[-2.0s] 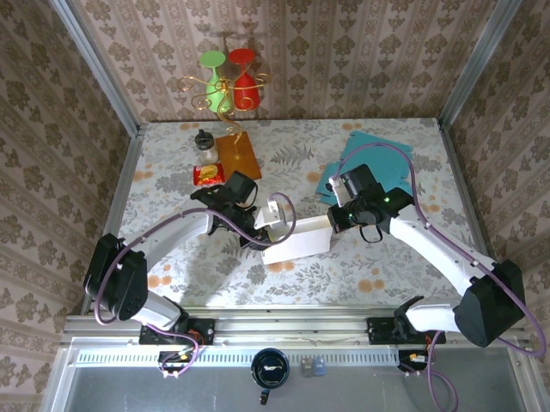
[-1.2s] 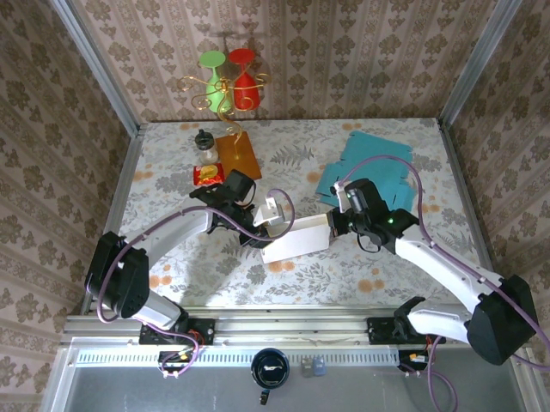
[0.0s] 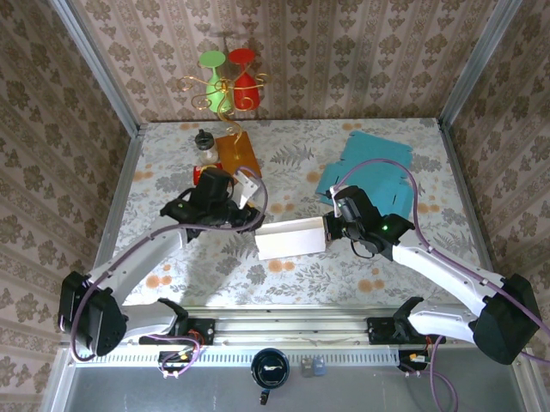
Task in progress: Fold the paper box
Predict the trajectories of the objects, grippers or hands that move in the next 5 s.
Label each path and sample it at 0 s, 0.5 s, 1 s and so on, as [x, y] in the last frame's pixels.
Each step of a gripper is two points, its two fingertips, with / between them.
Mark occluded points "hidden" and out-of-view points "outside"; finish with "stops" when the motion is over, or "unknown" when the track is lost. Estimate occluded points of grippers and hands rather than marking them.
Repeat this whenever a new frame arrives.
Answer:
robot's left gripper: [254, 208]/[263, 217] [248, 221]/[258, 228] [248, 229]/[256, 233] [251, 229]/[256, 231] [252, 230]/[254, 231] [253, 229]/[253, 229] [254, 226]/[255, 226] [256, 223]/[256, 223] [256, 221]/[256, 221] [257, 221]/[257, 221] [257, 225]/[257, 225]

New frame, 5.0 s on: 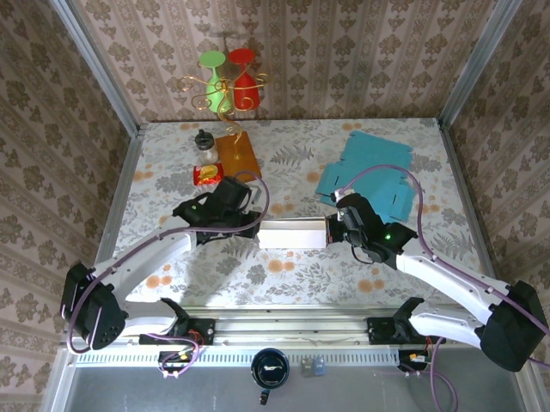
robot's left gripper: [257, 225]/[257, 225] [257, 225]/[257, 225] [256, 225]/[257, 225] [257, 226]/[257, 226] [257, 226]/[257, 226] [257, 226]/[258, 226] [255, 227]/[258, 228] [245, 224]/[256, 222] [250, 227]/[259, 220] [253, 230]/[261, 224] [253, 231]/[260, 227]
robot's right gripper: [328, 220]/[329, 220] [328, 222]/[329, 222] [329, 225]/[347, 227] [338, 214]/[341, 234] [329, 217]/[329, 237] [327, 220]/[327, 233] stops

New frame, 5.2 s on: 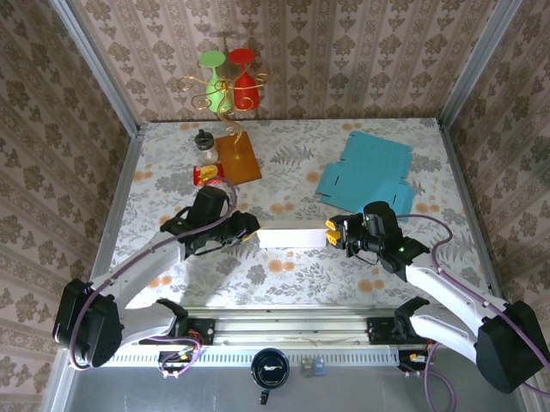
robot's left gripper: [254, 231]/[259, 227] [255, 229]/[258, 226] [255, 228]/[257, 226] [255, 229]/[258, 226] [256, 228]/[259, 225] [256, 226]/[259, 224] [257, 226]/[260, 224] [257, 227]/[260, 226] [257, 227]/[260, 226] [253, 230]/[256, 229] [245, 243]/[252, 239]
robot's right gripper: [327, 224]/[328, 232] [329, 226]/[331, 236] [326, 227]/[328, 237] [327, 231]/[330, 240] [326, 231]/[330, 242] [326, 230]/[329, 238] [330, 208]/[337, 230] [331, 218]/[332, 244] [325, 218]/[326, 239] [317, 224]/[319, 238] [314, 227]/[323, 247]

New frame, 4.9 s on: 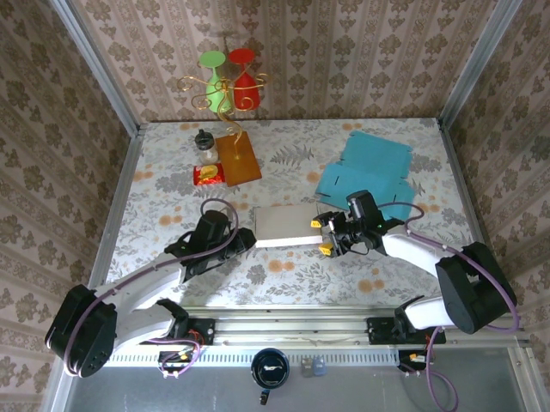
white paper box: [289, 226] [288, 226] [288, 226] [284, 227] [253, 229] [223, 231] [204, 234] stops
teal cardboard box blank: [368, 177] [368, 177] [368, 177] [368, 177] [368, 177] [368, 177] [368, 177] [361, 179] [353, 180] [346, 182] [332, 201]
robot's left gripper: [247, 241]/[254, 238] [241, 232]/[250, 228] [244, 205]/[254, 206] [233, 214]/[242, 215] [216, 228]/[225, 229] [209, 239]/[218, 239] [211, 238]/[220, 238] [249, 219]/[258, 219] [296, 195]/[303, 194] [298, 195]/[305, 193] [286, 205]/[293, 202]
robot's right gripper: [313, 226]/[320, 245] [320, 223]/[334, 235] [317, 223]/[331, 227] [311, 220]/[322, 222] [279, 225]/[288, 226] [240, 225]/[248, 225] [230, 227]/[240, 228] [306, 179]/[315, 186] [352, 178]/[358, 188] [326, 187]/[333, 196] [312, 210]/[322, 215]

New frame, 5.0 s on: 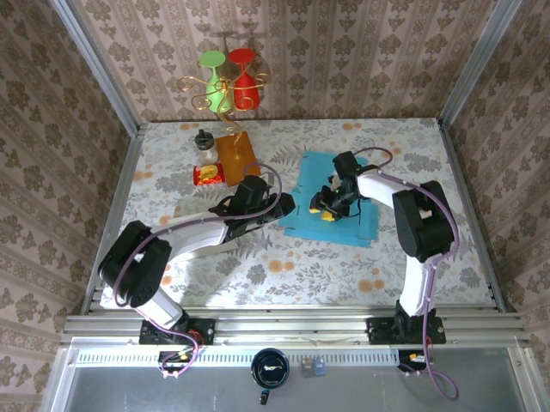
teal cardboard box blank: [332, 201] [331, 202] [331, 202] [332, 201] [332, 200] [332, 198] [332, 192] [334, 184] [334, 179] stops
robot's left gripper: [286, 205]/[293, 202] [276, 200]/[285, 196] [286, 226]/[292, 219] [284, 230]/[287, 222] [288, 228]/[290, 221] [288, 222]/[289, 220] [288, 215]/[288, 215] [294, 205]/[294, 204] [296, 200]/[296, 200] stops
robot's right gripper: [312, 210]/[322, 216] [332, 207]/[340, 215] [336, 200]/[342, 210] [335, 203]/[341, 213] [335, 203]/[341, 212] [335, 202]/[341, 211] [339, 215]/[343, 226] [336, 215]/[337, 232] [331, 205]/[331, 217] [337, 203]/[336, 210] [337, 200]/[337, 205]

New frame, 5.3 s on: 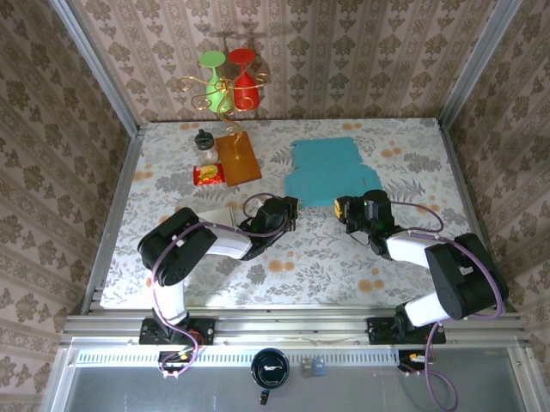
teal cardboard box blank: [331, 174] [329, 173] [327, 171] [341, 154] [344, 169] [345, 193] [344, 209] [340, 214] [337, 219] [331, 211] [327, 208]
robot's left gripper: [297, 200]/[297, 200] [298, 201]/[298, 200] [298, 200]/[298, 200] [295, 202]/[295, 189] [265, 191]/[269, 179] [262, 197]/[269, 188] [252, 203]/[260, 197] [251, 208]/[258, 205] [250, 212]/[256, 211] [254, 215]/[260, 215] [253, 216]/[259, 216]
robot's right gripper: [337, 200]/[337, 204] [337, 198]/[337, 203] [337, 195]/[337, 196] [343, 166]/[343, 167] [369, 143]/[369, 144] [356, 159]/[356, 160] [332, 168]/[332, 169] [322, 172]/[322, 173] [316, 181]/[316, 182] stops

